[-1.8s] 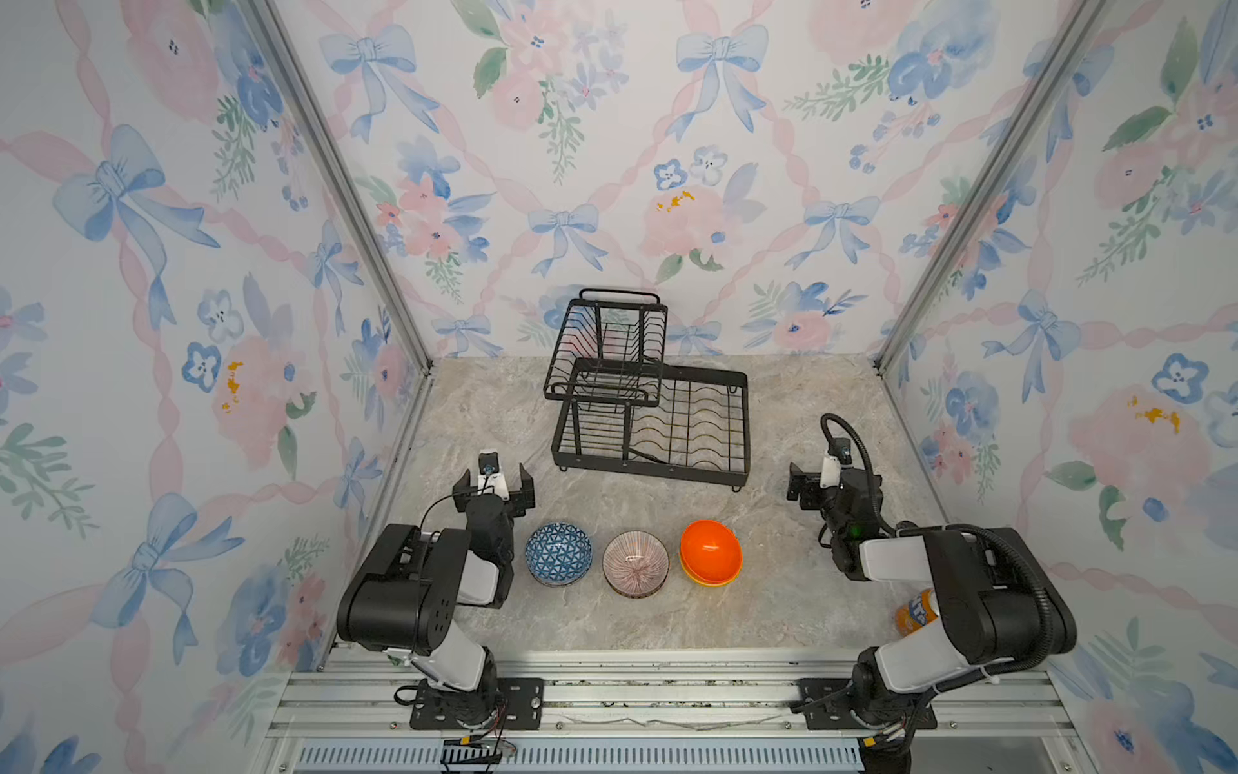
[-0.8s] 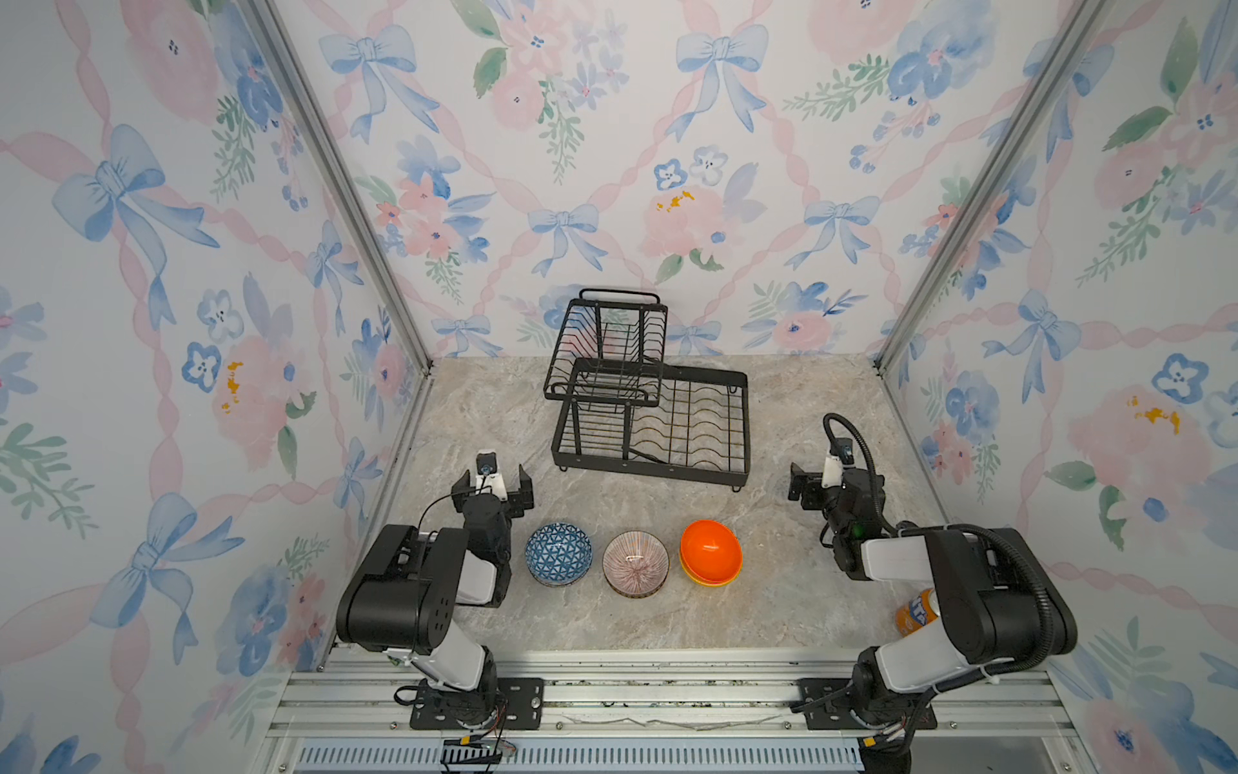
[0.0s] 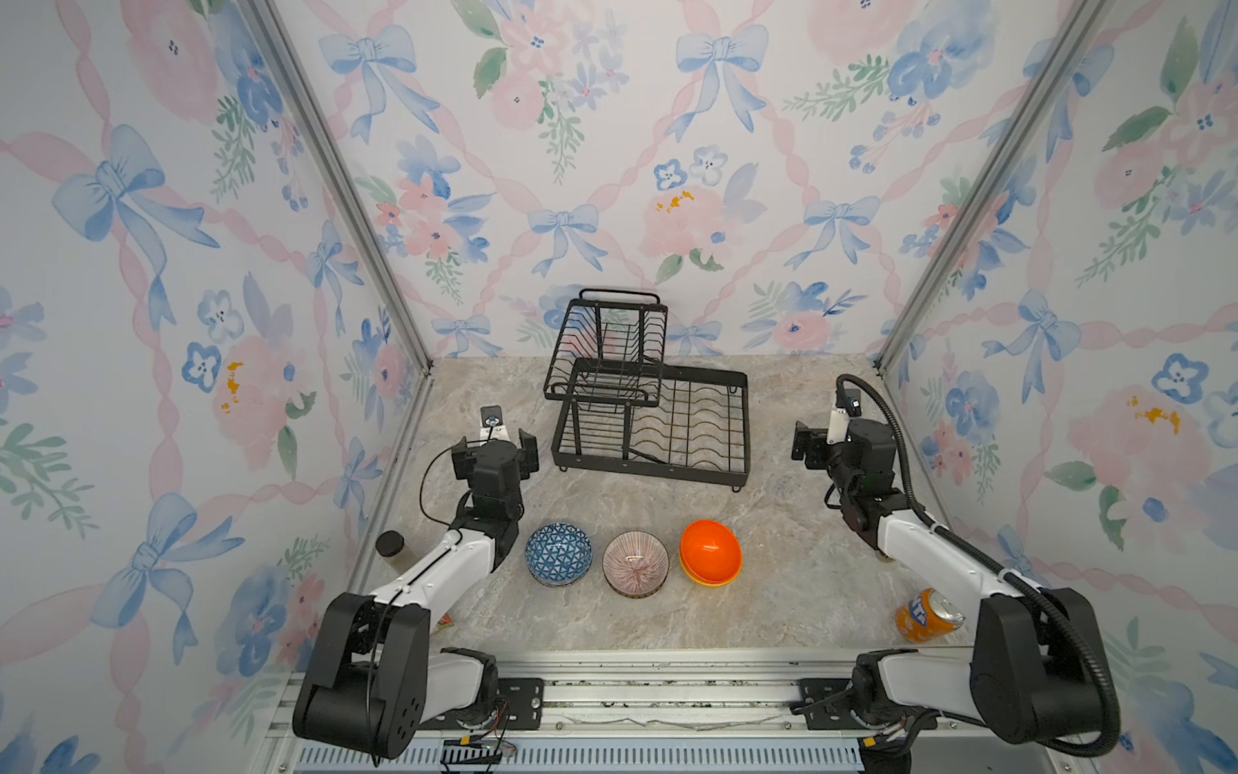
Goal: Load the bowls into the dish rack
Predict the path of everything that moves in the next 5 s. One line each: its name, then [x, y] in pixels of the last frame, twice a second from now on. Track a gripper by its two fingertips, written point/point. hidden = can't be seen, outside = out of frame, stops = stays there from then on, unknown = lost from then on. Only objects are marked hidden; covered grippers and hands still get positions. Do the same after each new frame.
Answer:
blue patterned bowl: [559, 553] [559, 553] [559, 553] [559, 553] [563, 551] [565, 548] [563, 543] [562, 513] [585, 483] [649, 451] [696, 423]
left gripper: [462, 437]/[522, 430] [522, 466]/[546, 473] [544, 510]/[558, 508] [539, 546]/[552, 538] [537, 555]/[546, 549] [538, 554]/[545, 548] [536, 548]/[544, 543] [537, 520]/[545, 514] [561, 490]/[569, 485] [622, 459]/[629, 453] [667, 432]/[674, 426]
right gripper: [797, 426]/[836, 428] [780, 430]/[794, 448] [772, 435]/[778, 460] [771, 444]/[776, 468] [771, 449]/[777, 473] [770, 449]/[776, 472] [768, 449]/[774, 472] [760, 447]/[768, 471] [751, 431]/[765, 458] [750, 408]/[772, 439] [739, 408]/[762, 440]

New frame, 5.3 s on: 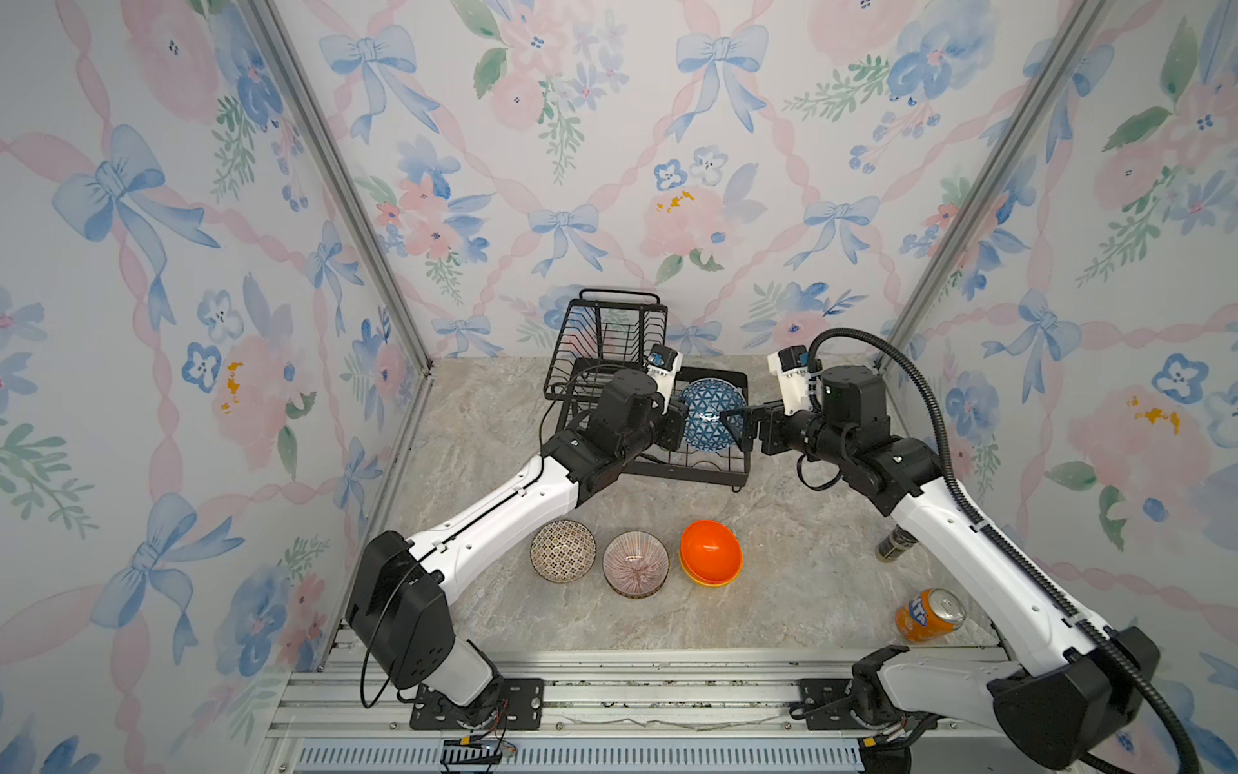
blue patterned bowl: [710, 414] [713, 416] [716, 417] [719, 416] [721, 419] [717, 425] [703, 421] [693, 410] [684, 401] [672, 394] [661, 389]
left gripper: [679, 424]/[687, 418] [684, 425]/[690, 419] [688, 425]/[693, 419] [687, 426]/[696, 413] [676, 430]/[691, 406] [653, 435]/[668, 409] [620, 455]/[635, 429] [609, 459]/[624, 433] stops
right gripper: [722, 414]/[741, 443] [726, 412]/[742, 437] [732, 410]/[743, 430] [737, 410]/[744, 422] [738, 413]/[744, 422] [732, 417]/[739, 425] [715, 413]/[723, 419] [704, 402]/[712, 408] [694, 394]/[701, 399] [682, 386]/[690, 392] [673, 380]/[681, 385]

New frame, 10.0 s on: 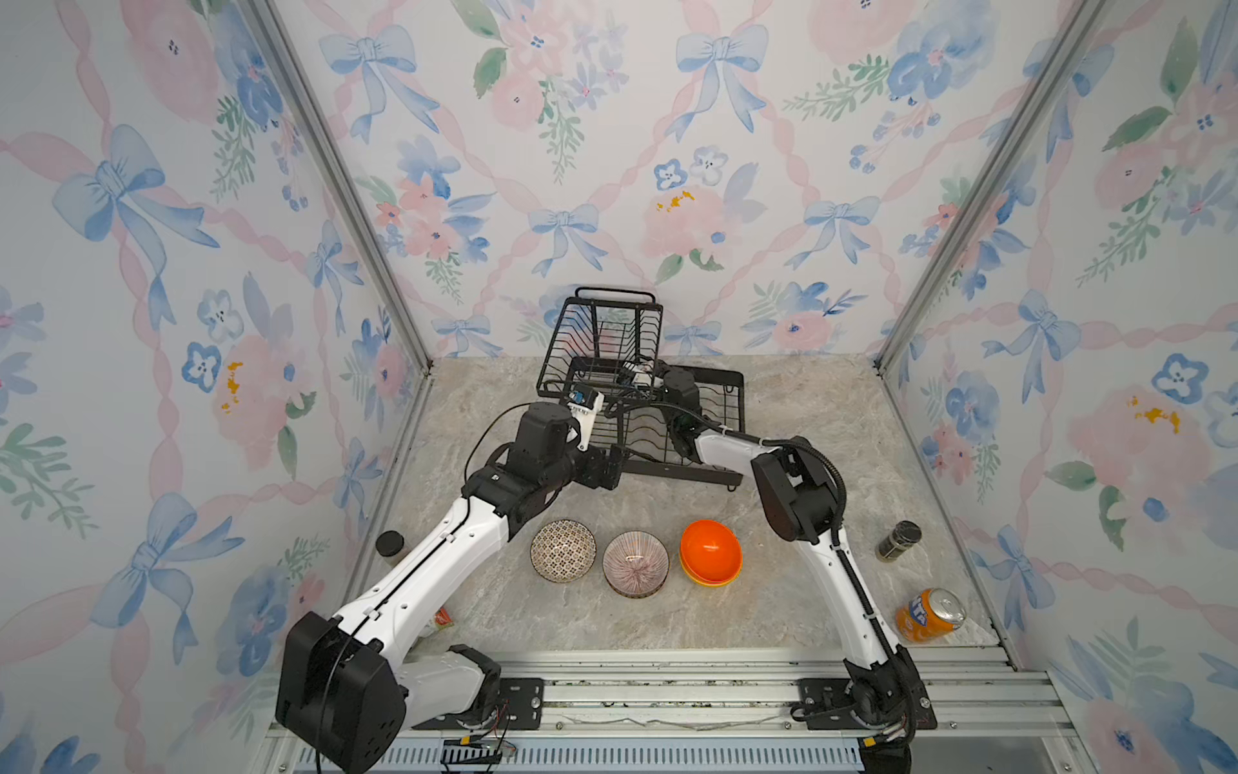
left gripper: [613, 476]/[627, 451] [613, 476]/[627, 451] [613, 476]/[627, 451] [615, 478]/[629, 453] [615, 478]/[629, 453] [615, 480]/[629, 455] [615, 480]/[629, 455] [612, 487]/[625, 461] [609, 505]/[624, 480] [618, 543]/[634, 520] [618, 561]/[633, 544]
right gripper: [654, 372]/[663, 372] [652, 375]/[665, 366] [652, 377]/[669, 362] [656, 377]/[675, 358] [667, 381]/[687, 362] [679, 389]/[702, 372] [696, 394]/[721, 377] [698, 398]/[723, 409] [717, 418]/[733, 441] stops

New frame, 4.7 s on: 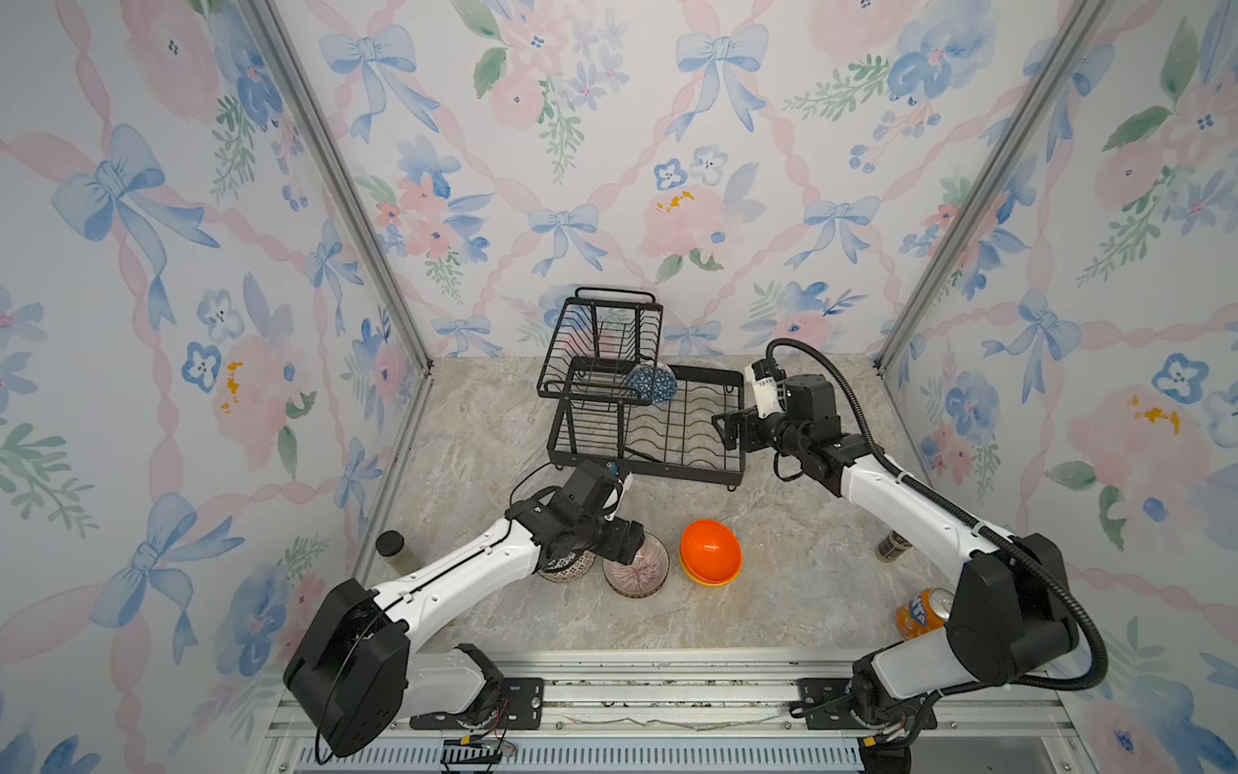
pink striped bowl: [634, 563] [634, 563] [638, 560] [640, 557] [638, 557] [638, 557] [639, 556] [640, 554] [639, 548] [637, 535] [638, 521]
left gripper: [625, 559]/[642, 538] [613, 562]/[627, 549] [611, 561]/[622, 551] [612, 558]/[621, 551] [611, 557]/[624, 547] [612, 560]/[626, 547] [614, 560]/[625, 549] [615, 558]/[623, 551] [614, 553]/[621, 545] [612, 541]/[620, 533] [613, 528]/[621, 519]

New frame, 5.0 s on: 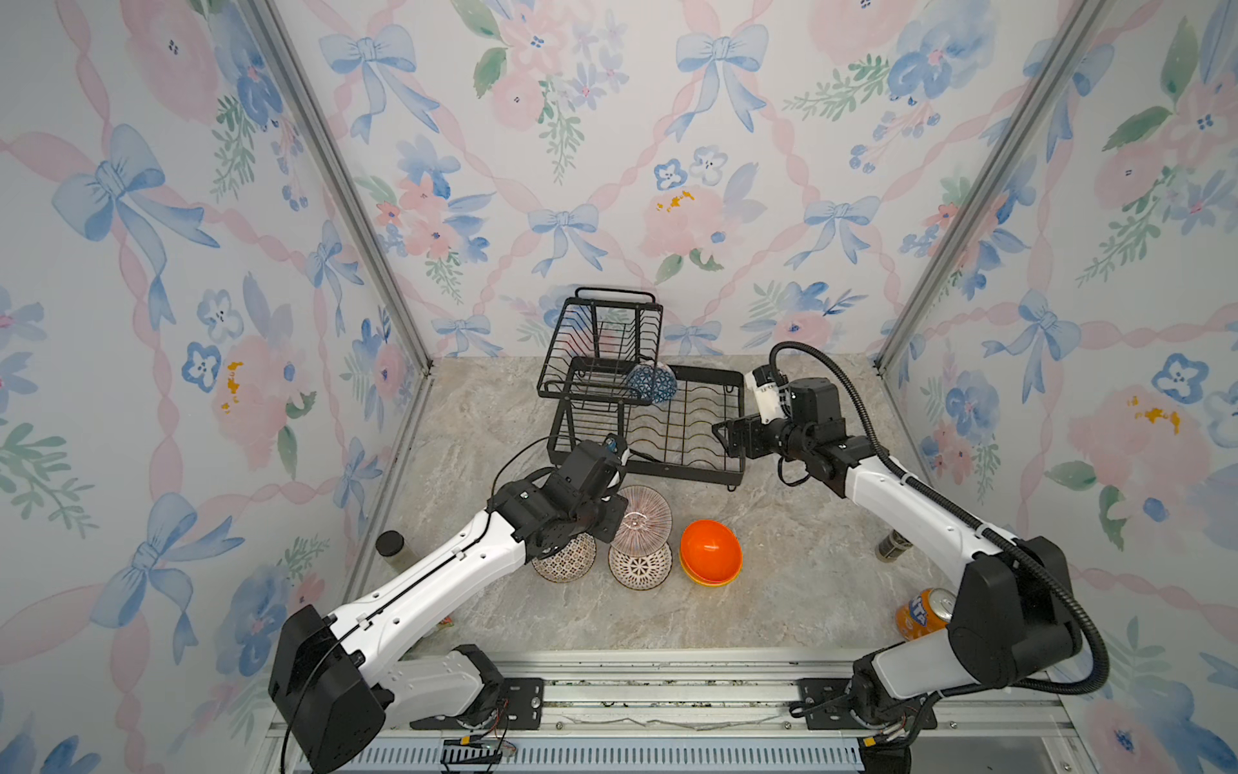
pink striped bowl: [638, 521] [650, 489] [660, 463] [663, 459] [667, 454] [669, 451] [671, 449] [676, 448] [683, 447] [687, 439] [685, 429]
left gripper: [613, 528]/[621, 519] [624, 498]/[632, 490] [633, 473]/[641, 465] [637, 469]/[645, 461] [641, 464]/[649, 456] [644, 460]/[652, 453] [646, 459]/[653, 450] [645, 465]/[658, 447] [644, 472]/[663, 445] [636, 482]/[655, 455] [623, 484]/[640, 456]
right gripper: [710, 428]/[729, 453] [713, 422]/[735, 450] [713, 420]/[736, 448] [701, 428]/[723, 453] [689, 436]/[711, 458] [679, 443]/[700, 462] [684, 441]/[697, 454] [691, 439]/[701, 450] [698, 437]/[706, 447] [698, 430]/[706, 440] [695, 420]/[703, 429]

